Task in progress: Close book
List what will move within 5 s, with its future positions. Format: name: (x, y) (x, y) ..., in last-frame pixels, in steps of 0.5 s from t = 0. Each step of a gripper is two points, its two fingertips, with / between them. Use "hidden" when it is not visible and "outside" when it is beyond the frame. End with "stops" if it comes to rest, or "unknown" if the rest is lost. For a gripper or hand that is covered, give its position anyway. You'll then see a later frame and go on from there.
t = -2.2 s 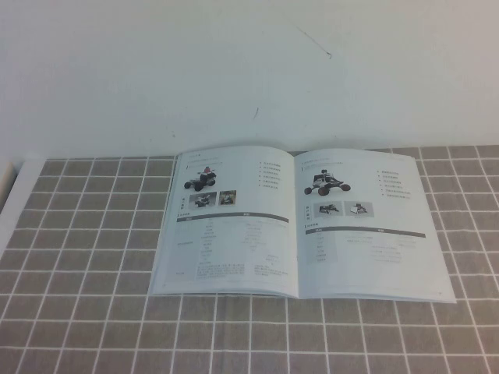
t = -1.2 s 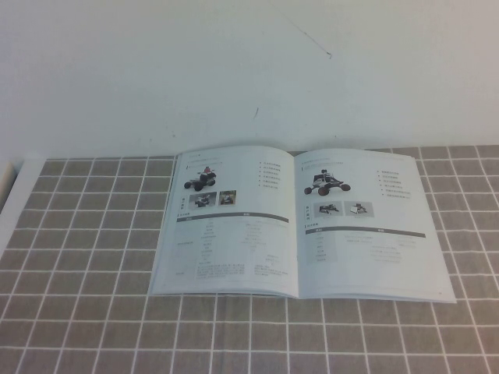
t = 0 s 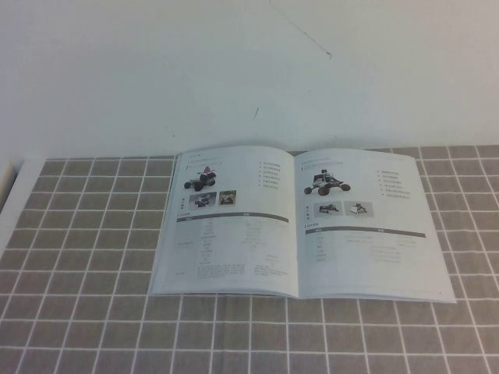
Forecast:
robot catalog book: (299, 224) (299, 224) (299, 224) (299, 224) (299, 224) (299, 224) (299, 224) (300, 221) (297, 213) (298, 216) (298, 220)
left gripper: outside (90, 247)/(85, 231) (129, 224)/(134, 207) (139, 219)/(144, 201) (157, 214)/(153, 205) (182, 209)/(161, 217) (183, 222)/(158, 234) (195, 220)/(172, 233) (214, 182)/(198, 191) (203, 200)/(184, 209) (192, 218)/(169, 227)
right gripper: outside (491, 220)/(488, 206) (426, 239)/(423, 228) (419, 252)/(415, 241) (416, 257)/(412, 246) stops

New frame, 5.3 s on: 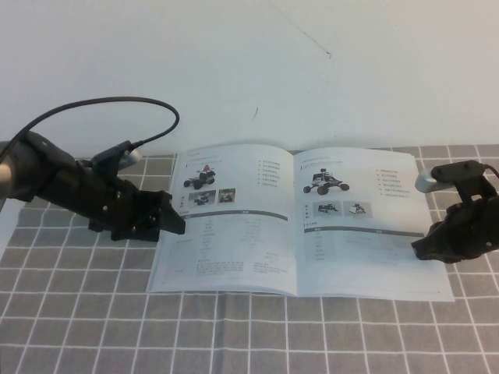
robot catalog book: (299, 222) (308, 218) (311, 208) (311, 204) (311, 202) (308, 200) (307, 201) (310, 201) (324, 201) (346, 212) (355, 232)
left gripper: (185, 229)/(161, 238) (203, 221)/(179, 234) (238, 174)/(224, 179) (294, 156)/(285, 159) (351, 140)/(343, 142) (432, 105)/(410, 117) (283, 98)/(282, 95) (163, 134)/(179, 104) (228, 171)/(241, 138) (306, 186)/(309, 153) (345, 208)/(348, 174)
right gripper: (416, 256)/(412, 245) (416, 256)/(412, 245) (416, 256)/(412, 245) (416, 256)/(412, 245) (416, 256)/(412, 245) (416, 256)/(412, 245) (415, 256)/(412, 245) (415, 256)/(411, 245) (416, 246)/(412, 234) (429, 192)/(424, 180) (438, 176)/(433, 164)

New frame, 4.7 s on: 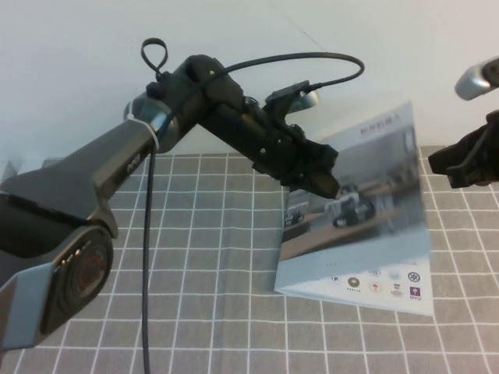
robot catalog book: (355, 216) (355, 232) stops
left gripper: (337, 192)/(336, 159) (336, 213)/(341, 181) (271, 153)/(293, 133) (175, 78)/(196, 51) (133, 196)/(124, 117) (131, 308)/(125, 224) (117, 337)/(113, 254) outside outside outside outside
right gripper: (434, 171)/(429, 159) (454, 167)/(449, 155) (478, 154)/(472, 143) outside outside outside outside outside outside outside outside

